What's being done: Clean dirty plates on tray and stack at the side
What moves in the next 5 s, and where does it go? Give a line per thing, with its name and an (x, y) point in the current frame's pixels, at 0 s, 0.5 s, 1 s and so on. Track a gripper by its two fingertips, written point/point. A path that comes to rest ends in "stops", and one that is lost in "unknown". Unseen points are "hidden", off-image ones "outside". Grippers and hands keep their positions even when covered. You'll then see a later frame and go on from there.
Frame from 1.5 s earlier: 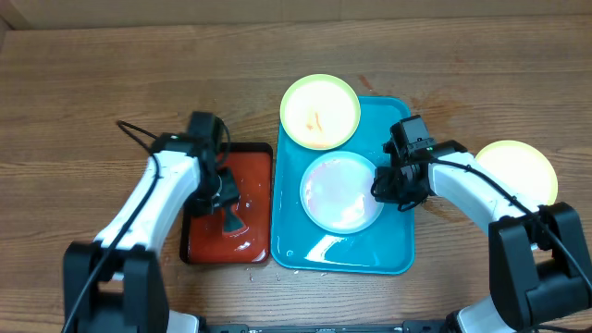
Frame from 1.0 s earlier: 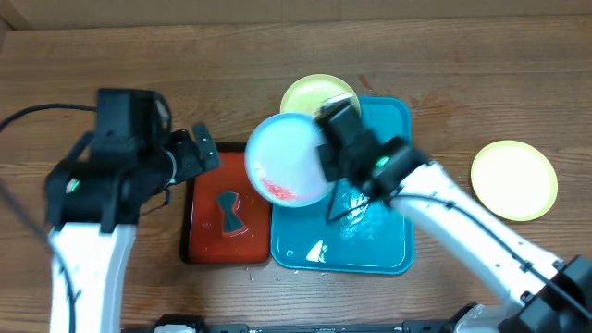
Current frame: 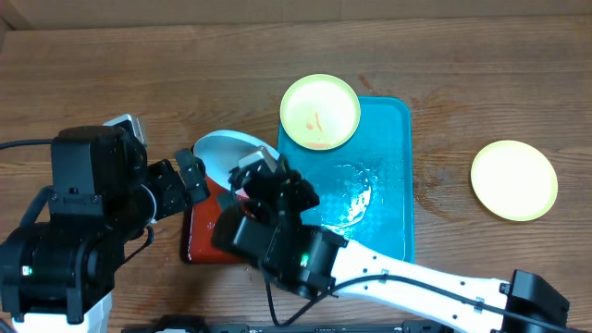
light blue plate: (239, 164) (241, 161) (243, 159) (243, 162) (242, 165) (241, 159) (256, 152) (514, 98) (515, 143) (515, 179) (515, 179)
robot's left gripper: (148, 187)/(202, 165) (152, 184)/(205, 161) (158, 178)/(210, 156) (165, 192)/(217, 171) (125, 232)/(185, 213) stops
robot's right gripper: (287, 159)/(287, 159) (293, 156)/(293, 156) (292, 157)/(292, 157) (291, 160)/(291, 160) (290, 161)/(290, 161) (289, 158)/(289, 158) (310, 146)/(310, 146) (552, 144)/(552, 144) (551, 201)/(551, 202) (502, 140)/(512, 152) (356, 102)/(381, 97)

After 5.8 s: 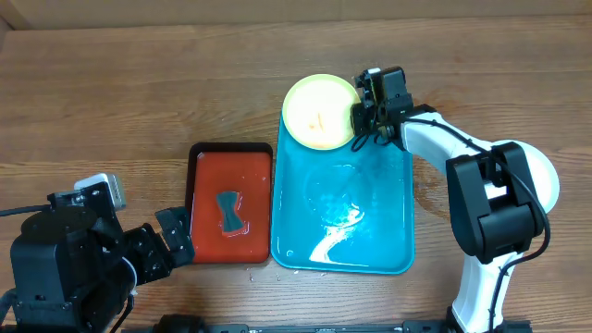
yellow-green plate: (322, 112) (323, 130) (341, 145) (344, 160) (347, 175) (348, 181) stops
robot's left gripper: (125, 231)/(185, 211) (125, 231)/(185, 211) (125, 231)/(185, 211) (125, 231)/(185, 211) (124, 222)/(184, 203) (173, 223)/(214, 209) (221, 227)/(238, 222) (230, 229)/(237, 226) (223, 204)/(227, 203) (212, 205)/(240, 200) (232, 219)/(233, 219)
robot's right gripper: (354, 117)/(364, 115) (361, 126)/(361, 126) (388, 151)/(388, 152) (386, 198)/(389, 199) (385, 168)/(407, 170) stops

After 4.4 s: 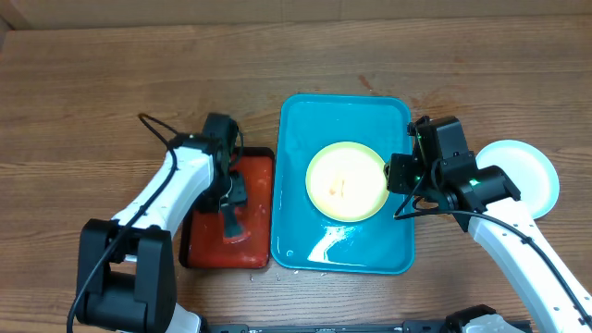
yellow-green plate: (348, 181) (348, 181) (348, 181) (344, 182) (340, 182) (337, 182) (336, 182) (336, 182) (332, 183) stops
dark green and red sponge: (232, 219) (233, 220) (231, 206) (260, 196) (296, 188) (327, 180) (331, 170) (345, 187) (324, 194) (312, 181) (343, 172)
robot's left gripper: (215, 208)/(238, 203) (229, 218)/(235, 216) (230, 210)/(230, 210) (223, 155)/(224, 155) (309, 141)/(310, 141) (317, 178)/(317, 178) (332, 162)/(332, 162) (359, 184)/(359, 184) (315, 191)/(315, 191) (304, 167)/(304, 167) (357, 173)/(357, 173)
robot's right gripper: (386, 170)/(405, 172) (387, 168)/(406, 170) (380, 171)/(396, 173) (381, 181)/(382, 181) (377, 185)/(377, 185) (376, 186)/(376, 186) stops

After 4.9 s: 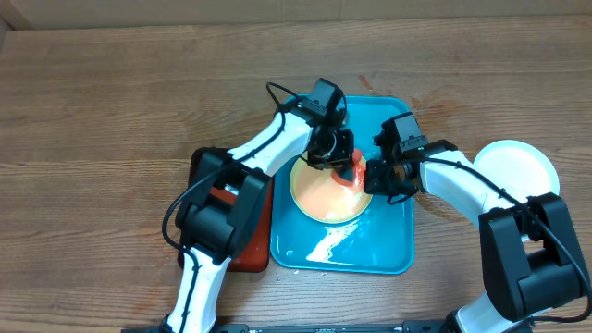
yellow-green plate: (330, 183) (330, 183) (330, 183) (330, 183) (327, 181) (311, 168) (278, 158) (255, 153) (251, 156) (247, 160) (246, 159)
dark green and red sponge: (349, 170) (322, 179) (293, 188) (255, 195) (239, 215) (239, 215) (240, 216) (240, 216) hidden hidden hidden
robot's left gripper: (353, 165)/(353, 165) (334, 196)/(335, 196) (288, 176)/(288, 176) (240, 166)/(240, 166) (227, 210)/(244, 206) (189, 179)/(232, 165) (140, 178)/(196, 155) (135, 187)/(193, 165) (138, 184)/(195, 162) (143, 180)/(199, 158) (158, 184)/(212, 164)
robot's right gripper: (372, 187)/(372, 187) (372, 187)/(372, 187) (372, 187)/(372, 187) (372, 187)/(372, 187) (373, 189)/(373, 189) (366, 165)/(366, 165) (294, 153)/(294, 153) (295, 155)/(295, 155) (290, 162)/(290, 162) stops

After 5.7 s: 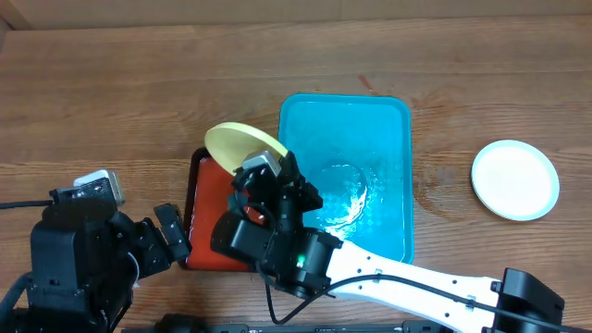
yellow-green plate: (248, 154) (301, 158) (439, 135) (521, 135) (515, 168) (515, 168) (516, 166) (516, 166) (516, 171) (516, 176) (516, 179)
robot's right gripper: (296, 156)/(296, 156) (295, 165)/(295, 165) (478, 114)/(478, 114) (546, 188)/(548, 192) (498, 140)/(512, 156) (523, 125)/(523, 125) (508, 178)/(508, 178) (503, 180)/(503, 180) (501, 181)/(502, 181) (500, 177)/(500, 177) (387, 168)/(428, 166)

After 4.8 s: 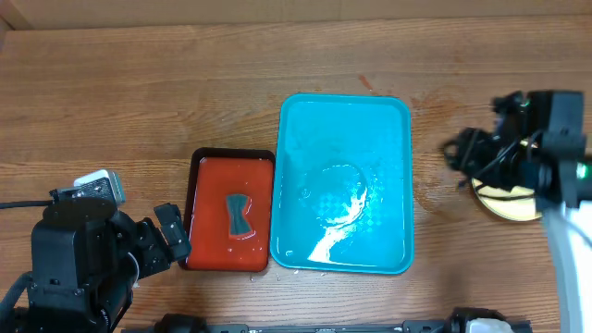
robot's left gripper: (115, 232)/(177, 210) (115, 232)/(177, 210) (115, 232)/(177, 210) (115, 232)/(177, 210) (115, 232)/(177, 210) (114, 233)/(176, 211) (119, 171)/(180, 163) (151, 198)/(201, 193) (161, 198)/(208, 193) stops
robot's right gripper: (430, 148)/(455, 157) (399, 181)/(445, 164) (411, 201)/(462, 179) (397, 204)/(443, 183) stops

